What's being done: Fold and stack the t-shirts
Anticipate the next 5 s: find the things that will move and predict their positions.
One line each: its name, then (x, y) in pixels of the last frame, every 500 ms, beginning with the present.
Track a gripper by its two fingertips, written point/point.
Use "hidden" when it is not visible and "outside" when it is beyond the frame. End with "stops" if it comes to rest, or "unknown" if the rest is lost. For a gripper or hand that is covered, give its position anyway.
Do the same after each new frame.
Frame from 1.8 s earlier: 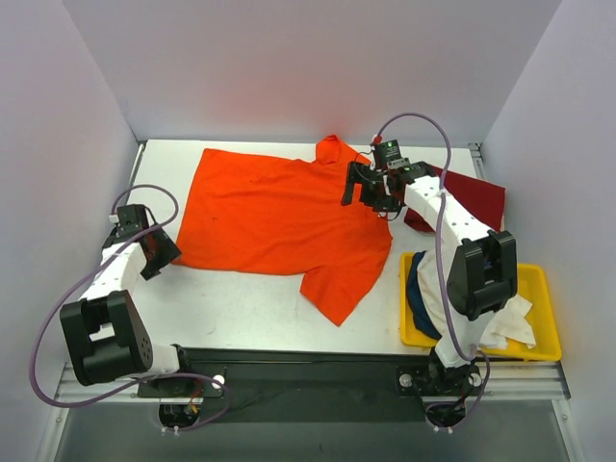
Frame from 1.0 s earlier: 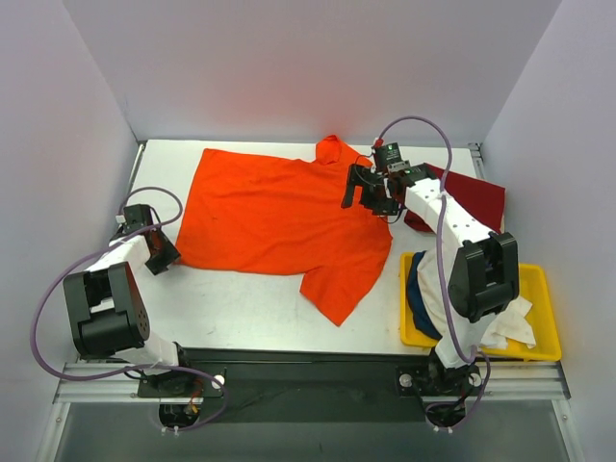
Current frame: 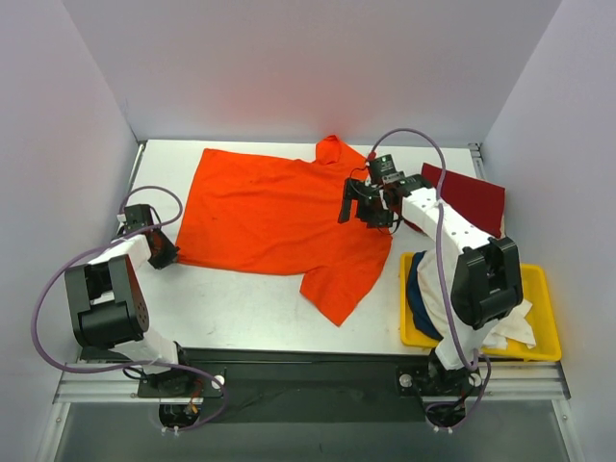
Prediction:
orange t-shirt: (288, 219) (288, 220) (288, 220) (288, 220) (287, 225) (288, 234) (287, 233) (287, 224) (288, 213) stops
robot's left gripper: (175, 259)/(175, 259) (175, 261)/(175, 261) (179, 264)/(179, 264) (179, 262)/(179, 262) (174, 266)/(174, 266) (166, 272)/(166, 272) (168, 252)/(168, 252) (181, 229)/(181, 229) (179, 205)/(179, 205) (185, 194)/(185, 194) (179, 201)/(197, 192)
robot's right gripper: (339, 221)/(367, 226) (334, 284)/(354, 282) (334, 324)/(351, 320) (340, 324)/(346, 323) (343, 329)/(346, 329) (347, 342)/(351, 341) (346, 293)/(349, 292) (349, 237)/(352, 237) (356, 206)/(359, 206) (357, 201)/(359, 201) (351, 202)/(374, 205)

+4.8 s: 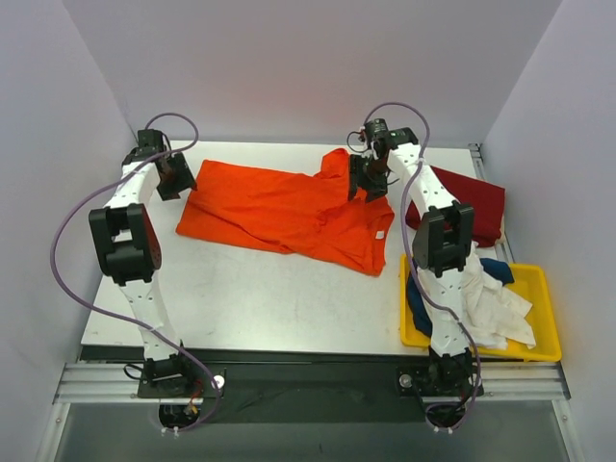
orange t-shirt: (289, 210) (289, 210) (289, 210) (289, 210) (288, 210) (284, 215) (278, 227) (275, 245) (275, 247) (274, 250) (273, 261)
robot's left gripper: (180, 196)/(196, 188) (177, 229)/(195, 218) (178, 239)/(193, 229) (184, 237)/(190, 233) (188, 231)/(188, 231) (173, 237)/(173, 237) (167, 253)/(167, 253) (150, 281)/(166, 270) (165, 243)/(185, 232) (192, 255)/(208, 243) (183, 278)/(199, 263)
robot's right gripper: (350, 199)/(366, 201) (359, 236)/(380, 239) (364, 258)/(380, 261) (367, 267)/(378, 268) (371, 269)/(374, 269) (375, 269)/(378, 269) (375, 283)/(378, 283) (373, 301)/(386, 302) (349, 249)/(371, 249) (337, 275)/(357, 276) (338, 294)/(359, 294)

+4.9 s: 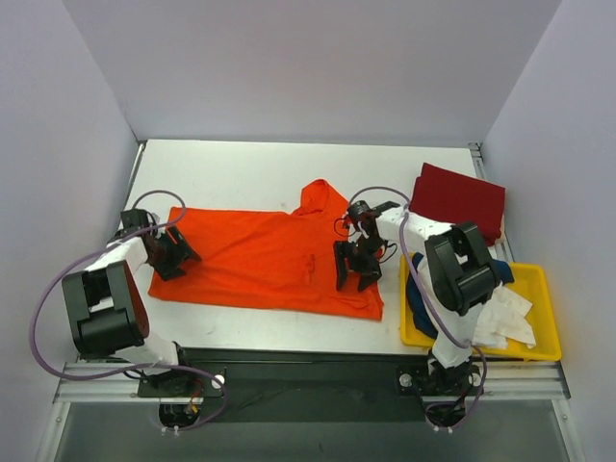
orange t-shirt: (272, 258) (273, 275) stops
robot's left gripper: (185, 273)/(200, 259) (183, 291)/(199, 276) (175, 274)/(191, 259) (169, 256)/(185, 241) (168, 254)/(184, 239) (171, 255)/(188, 240) (166, 243)/(184, 229) (166, 241)/(183, 228) (166, 235)/(183, 222) (169, 222)/(178, 216) (172, 225)/(180, 220)
robot's right gripper: (338, 289)/(358, 290) (342, 307)/(363, 309) (334, 281)/(356, 281) (325, 212)/(345, 214) (321, 200)/(337, 202) (318, 196)/(331, 198) (319, 193)/(329, 194) (321, 194)/(328, 195) (324, 200)/(327, 200) stops

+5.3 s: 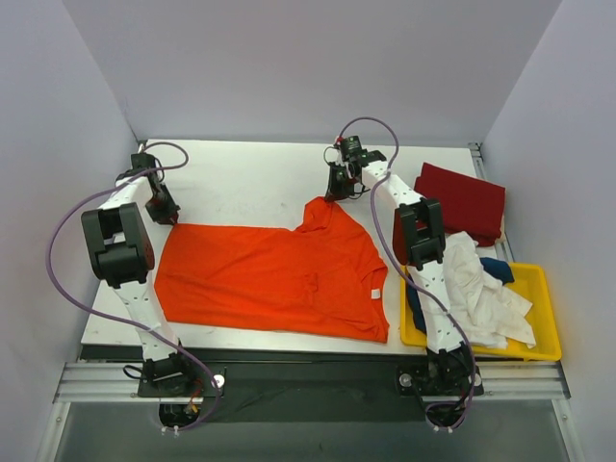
orange t-shirt: (273, 276) (274, 273) (276, 258) (277, 253) (273, 264) (271, 271) stops
robot's left gripper: (174, 224)/(176, 223) (174, 217)/(174, 217) (183, 190)/(183, 190) (177, 195)/(177, 195) (171, 209)/(171, 209) (166, 219)/(166, 219) (153, 233)/(170, 228) (172, 227)/(192, 222) (187, 244)/(205, 237) stops
robot's right gripper: (325, 201)/(328, 202) (335, 195)/(337, 196) (346, 173)/(348, 174) (353, 174)/(355, 175) (349, 223)/(351, 224) (351, 243)/(354, 244) (352, 274)/(359, 276) (325, 267)/(338, 266) (297, 290)/(309, 287) (303, 278)/(311, 276) (302, 282)/(314, 278)

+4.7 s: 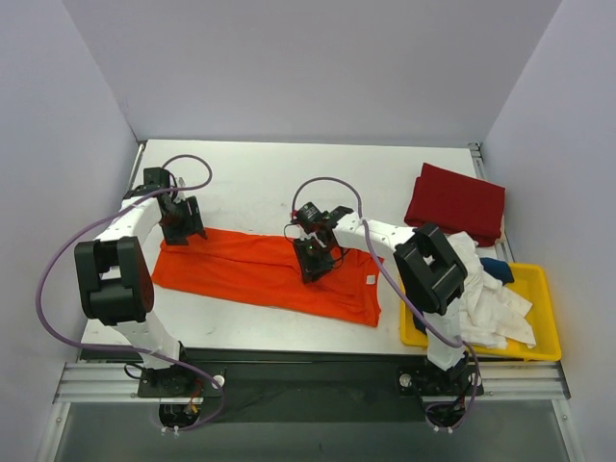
robot's left gripper: (188, 243)/(206, 236) (188, 243)/(206, 236) (188, 243)/(206, 236) (188, 243)/(206, 236) (187, 234)/(205, 227) (188, 231)/(206, 224) (189, 235)/(207, 228) (185, 243)/(202, 235) (179, 246)/(194, 236) (178, 246)/(194, 236) (177, 227)/(194, 217)
robot's right gripper: (304, 281)/(313, 279) (305, 281)/(311, 280) (305, 278)/(308, 277) (296, 278)/(299, 278) (308, 255)/(326, 257) (351, 222)/(369, 226) (356, 232)/(366, 234) (361, 242)/(363, 242) (369, 241)/(372, 242) (370, 239)/(374, 241) (364, 220)/(377, 224)

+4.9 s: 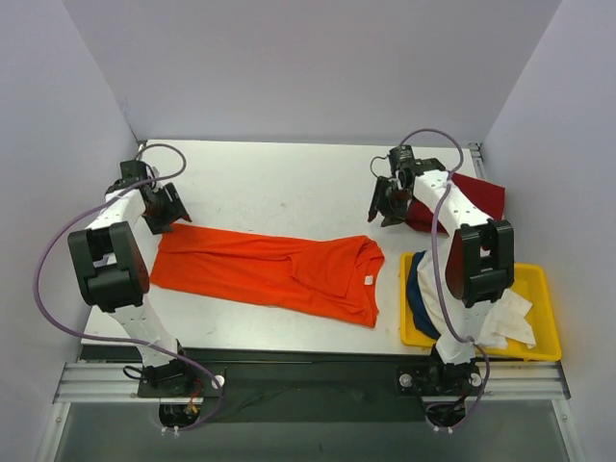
orange t-shirt: (269, 273) (269, 273) (271, 268) (280, 254) (284, 251) (282, 247) (281, 242) (284, 236) (285, 236) (285, 236) (295, 239)
robot's left gripper: (174, 230)/(191, 220) (214, 234)/(230, 226) (216, 244)/(232, 236) (217, 240)/(232, 232) (219, 261)/(234, 252) (220, 268)/(235, 258) (227, 271)/(241, 260) (253, 286)/(267, 274) (233, 252)/(253, 244) (211, 284)/(232, 276) (238, 295)/(258, 289)
robot's right gripper: (369, 221)/(381, 225) (336, 255)/(349, 258) (337, 252)/(351, 256) (343, 211)/(355, 216) (342, 219)/(355, 224) (339, 249)/(353, 253) (337, 215)/(349, 222) (338, 203)/(349, 211) (339, 201)/(351, 209) (326, 219)/(339, 225) (336, 219)/(348, 225)

